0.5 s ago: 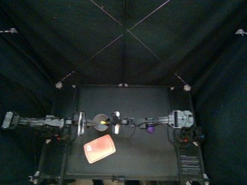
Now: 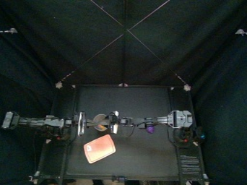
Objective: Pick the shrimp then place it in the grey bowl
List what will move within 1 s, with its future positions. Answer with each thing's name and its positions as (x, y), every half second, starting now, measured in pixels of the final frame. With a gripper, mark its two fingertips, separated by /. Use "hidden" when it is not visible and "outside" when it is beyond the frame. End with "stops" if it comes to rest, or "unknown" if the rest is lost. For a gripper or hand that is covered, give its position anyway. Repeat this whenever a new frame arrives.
right gripper: (101, 126)/(101, 120) (110, 127)/(112, 119) (124, 136)/(124, 129)

